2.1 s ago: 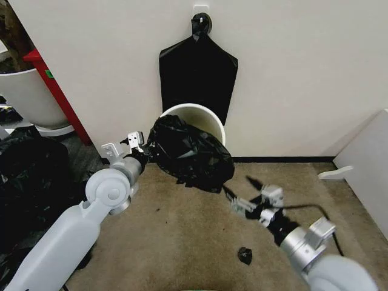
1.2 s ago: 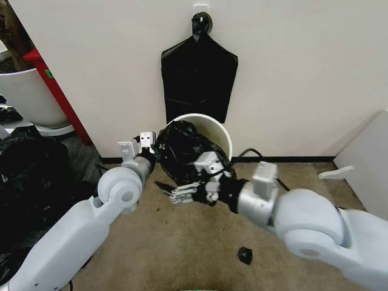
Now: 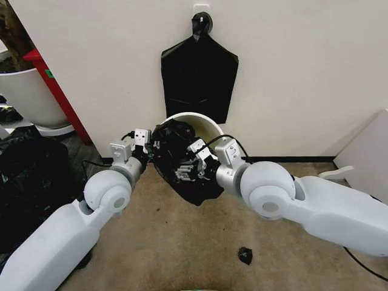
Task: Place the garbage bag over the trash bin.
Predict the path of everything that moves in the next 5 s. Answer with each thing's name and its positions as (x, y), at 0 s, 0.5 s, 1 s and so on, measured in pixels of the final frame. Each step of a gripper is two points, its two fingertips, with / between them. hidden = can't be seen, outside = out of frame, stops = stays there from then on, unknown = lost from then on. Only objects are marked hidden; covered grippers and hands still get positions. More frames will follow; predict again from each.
crumpled black garbage bag: (187, 162) (188, 161) (189, 160) (190, 165) (191, 165) (193, 166) (193, 168) (201, 170) (208, 172) (215, 175) (218, 177)
white trash bin: (192, 147) (193, 145) (194, 145) (192, 152) (193, 153) (195, 153) (195, 155) (202, 163) (208, 168) (213, 171) (217, 173)
robot's left gripper: (160, 134)/(161, 134) (161, 133)/(161, 133) (162, 132)/(162, 132) (163, 138)/(163, 138) (163, 137)/(164, 137) (165, 137)/(166, 137) (166, 139)/(166, 139) (168, 142)/(169, 142) (180, 146)/(181, 147) (187, 147)/(188, 148) (192, 148)/(192, 148)
robot's right gripper: (188, 154)/(172, 166) (192, 156)/(184, 163) (195, 159)/(195, 159) (200, 141)/(200, 141) (200, 135)/(194, 140) (206, 139)/(191, 148) (208, 139)/(206, 141) (226, 135)/(226, 135) (242, 129)/(242, 129) (243, 135)/(243, 135) (240, 143)/(240, 143)

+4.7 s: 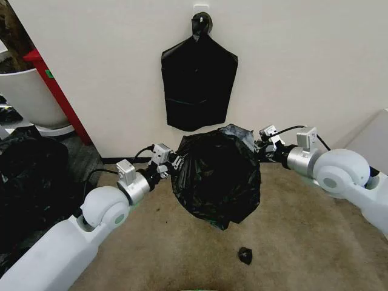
crumpled black garbage bag: (217, 176) (219, 178) (217, 174) (214, 171) (207, 169) (209, 180) (216, 194) (209, 184) (199, 169) (190, 154) (184, 141)
white trash bin: (215, 172) (218, 173) (216, 170) (213, 168) (208, 167) (209, 175) (216, 187) (210, 179) (202, 167) (197, 154) (197, 145)
robot's left gripper: (190, 147)/(190, 147) (191, 147)/(192, 147) (191, 147)/(191, 147) (185, 151)/(185, 151) (176, 152)/(176, 152) (181, 155)/(181, 155) (191, 159)/(191, 159) (187, 157)/(187, 157) (169, 155)/(170, 155) (163, 148)/(163, 148) (162, 145)/(162, 144)
robot's right gripper: (241, 141)/(241, 141) (241, 145)/(241, 145) (244, 146)/(241, 147) (258, 133)/(246, 139) (261, 129)/(244, 130) (250, 133)/(235, 127) (251, 148)/(234, 148) (259, 147)/(242, 145) (255, 130)/(238, 123) (254, 141)/(246, 127) (240, 154)/(242, 142)

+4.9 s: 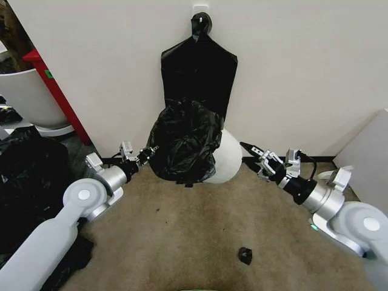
robot's right gripper: (242, 157)/(244, 144) (224, 147)/(222, 138) (217, 142)/(215, 137) (214, 143)/(214, 142) (224, 145)/(224, 145) (219, 143)/(219, 143) (218, 145)/(216, 144) (223, 143)/(222, 137) (220, 143)/(219, 136) (217, 139)/(217, 137) (221, 137)/(221, 137)

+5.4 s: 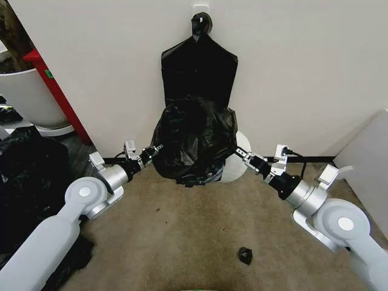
crumpled black garbage bag: (194, 140) (195, 139) (194, 147) (192, 155) (193, 159) (204, 167) (207, 165) (212, 166) (214, 170) (214, 174) (210, 174)
white trash bin: (202, 143) (201, 142) (197, 148) (194, 154) (193, 157) (204, 165) (207, 164) (212, 165) (214, 168) (214, 171) (210, 171)
robot's left gripper: (166, 144)/(166, 143) (167, 142)/(167, 142) (163, 147)/(163, 147) (164, 147)/(164, 147) (164, 147)/(164, 147) (178, 150)/(179, 150) (179, 147)/(180, 147) (182, 145)/(183, 145) (181, 149)/(182, 149) (182, 148)/(183, 148) (178, 150)/(179, 150)
robot's right gripper: (230, 143)/(230, 143) (237, 148)/(237, 148) (239, 156)/(232, 154) (267, 159)/(252, 153) (247, 145)/(223, 149) (218, 161)/(203, 166) (203, 167)/(202, 167) (202, 164)/(202, 164) (207, 164)/(207, 164) (210, 165)/(210, 165) (204, 165)/(204, 165)

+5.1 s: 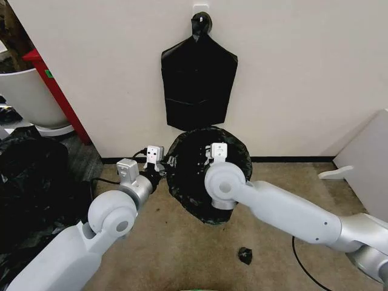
crumpled black garbage bag: (209, 174) (212, 177) (211, 173) (213, 174) (217, 179) (218, 181) (216, 180) (216, 179) (217, 179) (218, 179) (213, 179)
white trash bin: (209, 172) (212, 174) (211, 170) (213, 171) (217, 176) (218, 178) (216, 177) (216, 176) (217, 176) (218, 176) (213, 176)
robot's left gripper: (178, 150)/(178, 150) (180, 152)/(180, 153) (178, 147)/(179, 147) (178, 144)/(179, 144) (182, 151)/(183, 151) (186, 156)/(186, 156) (184, 155)/(185, 155) (183, 151)/(183, 151) (184, 152)/(184, 152) (184, 150)/(185, 150) (180, 151)/(180, 151)
robot's right gripper: (204, 164)/(204, 164) (212, 158)/(212, 158) (215, 172)/(215, 172) (214, 175)/(214, 175) (210, 168)/(210, 168) (212, 166)/(212, 166) (207, 169)/(207, 169) (210, 183)/(209, 183) (196, 173)/(196, 173) (200, 173)/(200, 173) (200, 175)/(200, 175)

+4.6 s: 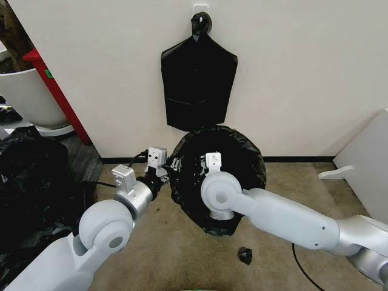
crumpled black garbage bag: (218, 179) (212, 179) (218, 181) (212, 184) (202, 187) (204, 192) (204, 196) (204, 199) (206, 203) (207, 208) (204, 210)
white trash bin: (218, 176) (212, 176) (218, 178) (212, 181) (202, 184) (204, 189) (204, 194) (204, 197) (206, 200) (207, 206) (204, 208)
robot's left gripper: (184, 150)/(184, 150) (179, 152)/(180, 153) (184, 153)/(184, 154) (181, 157)/(181, 157) (174, 166)/(174, 166) (172, 176)/(173, 176) (174, 183)/(174, 183) (175, 185)/(175, 185) (177, 188)/(178, 188) (179, 193)/(182, 192) (170, 192)/(184, 190)
robot's right gripper: (201, 173)/(201, 173) (202, 171)/(202, 171) (218, 171)/(218, 171) (214, 169)/(214, 169) (204, 176)/(203, 176) (210, 149)/(209, 149) (263, 132)/(254, 133) (289, 161)/(264, 163) (296, 168)/(266, 168) stops

